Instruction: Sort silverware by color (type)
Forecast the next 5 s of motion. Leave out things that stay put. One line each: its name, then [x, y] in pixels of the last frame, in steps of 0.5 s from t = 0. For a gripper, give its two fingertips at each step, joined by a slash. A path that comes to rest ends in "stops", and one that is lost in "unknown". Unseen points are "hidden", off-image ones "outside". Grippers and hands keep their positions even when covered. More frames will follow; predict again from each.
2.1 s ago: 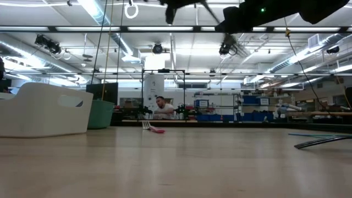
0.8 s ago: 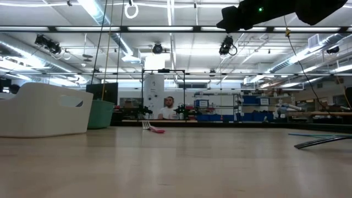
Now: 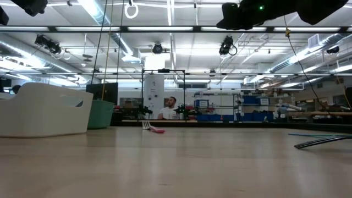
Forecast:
robot's left gripper: outside outside outside [90, 58]/[87, 55] [134, 50]/[135, 48] [140, 46]/[141, 45] [141, 45]/[142, 44] stops
robot's right gripper: [217, 26]/[219, 26] [221, 30]/[222, 30] [221, 31]/[222, 31] [235, 41]/[236, 40] [252, 20]/[253, 20] [249, 19]/[251, 19] [230, 13]/[230, 14] [253, 70]/[253, 71] [312, 110]/[313, 111] [329, 115]/[330, 116] [347, 127]/[348, 127]

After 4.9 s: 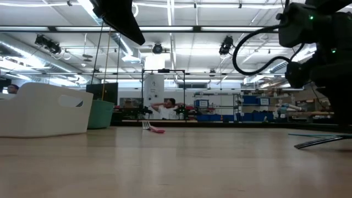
blue-handled fork: [325, 136] [325, 136] [325, 136] [326, 136] [308, 124] [255, 69] [234, 18] [233, 18] [224, 16] [216, 16] [207, 22]
robot's left gripper: [143, 43]/[144, 43] [143, 43]/[144, 43] [143, 43]/[144, 43] [144, 43]/[145, 42] [145, 42]/[146, 41] [151, 45]/[153, 44] [159, 53]/[160, 52] [185, 35]/[191, 31] [203, 2]/outside outside outside
robot's right gripper: [346, 126]/[348, 126] [342, 127]/[347, 127] [332, 127]/[337, 128] [346, 145]/[349, 143] [327, 137]/[327, 137] [249, 65]/[249, 65] [232, 17]/[233, 17] [231, 18]/[231, 18] [223, 13]/[224, 14] [211, 7]/[212, 7] [211, 7]/[212, 7]

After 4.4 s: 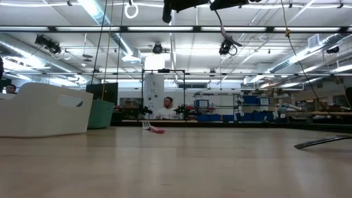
blue-handled fork: [217, 14] [209, 21] [200, 27] [139, 29] [66, 47] hidden hidden hidden hidden hidden hidden
white plastic basket: [40, 111] [40, 111] [40, 111] [40, 111] [40, 111] [38, 101] [41, 105] [43, 113] stops
robot's left gripper: outside outside outside [166, 7]/[166, 6] [83, 35]/[82, 35] [45, 75]/[45, 75] [41, 79]/[36, 80] [78, 60]/[75, 61] [143, 43]/[143, 43] [154, 59]/[159, 57] [153, 93]/[158, 91]

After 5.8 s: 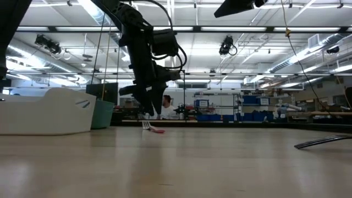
pink-handled fork: [153, 129] [153, 129] [151, 129] [145, 129] [139, 129] [139, 129] [139, 129] [139, 129] [138, 129] [130, 116] [115, 85]
robot's left gripper: [153, 114]/[159, 113] [162, 113]/[168, 111] [162, 118]/[168, 116] [153, 129]/[159, 128] [145, 127]/[150, 127] [150, 117]/[155, 116] [142, 116]/[147, 116] [139, 122]/[145, 123] [139, 132]/[145, 133] [141, 133]/[143, 133] [148, 91]/[150, 91]
robot's right gripper: [216, 16]/[218, 16] [216, 16]/[218, 16] [216, 16]/[218, 16] [216, 17]/[218, 17] [216, 17]/[218, 17] [218, 19]/[219, 19] [219, 22]/[221, 22] [220, 24]/[222, 23] [221, 24]/[222, 23] [223, 23]/[225, 22] [224, 22]/[226, 21]

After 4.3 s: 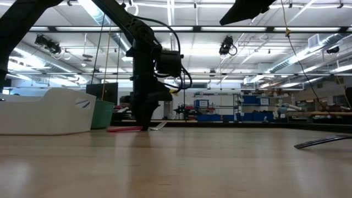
pink-handled fork: [136, 128] [121, 98] [106, 67] [86, 72] [76, 92] [78, 94] hidden hidden hidden hidden hidden
robot's left gripper: [141, 133]/[144, 134] [148, 112]/[149, 112] [131, 61]/[132, 60] [89, 72]/[89, 72] [84, 94]/[85, 95] [85, 94]/[87, 95] [78, 91]/[80, 92] [80, 72]/[82, 71] [81, 42]/[83, 37] [125, 12]/[127, 5] [138, 16]/[138, 8]
robot's right gripper: [221, 24]/[223, 23] [224, 22]/[226, 21] [224, 22]/[226, 21] [225, 25]/[226, 24] [221, 30]/[223, 29] [221, 31]/[223, 30] [221, 31]/[223, 30] [224, 33]/[226, 32] [224, 28]/[226, 27] [232, 54]/[234, 54] [264, 70]/[264, 72]

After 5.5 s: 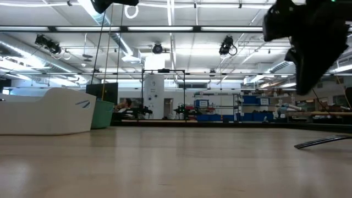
large dark metal fork: [337, 141] [337, 141] [337, 141] [337, 141] [336, 141] [331, 139] [327, 138] [321, 137] [306, 132] [273, 72] [246, 25]
robot's left gripper: [138, 4]/outside outside [136, 0]/outside [134, 3]/outside [133, 3]/outside [132, 5]/outside [132, 6]/outside [132, 6]/outside [132, 6]/outside [135, 8]/outside [151, 17]/[152, 10]
robot's right gripper: [301, 89]/[299, 91] outside outside outside outside outside [348, 141]/[343, 140] [323, 148]/[322, 146] [300, 140]/[300, 140] [285, 105]/[285, 105] [226, 1]/[226, 1]

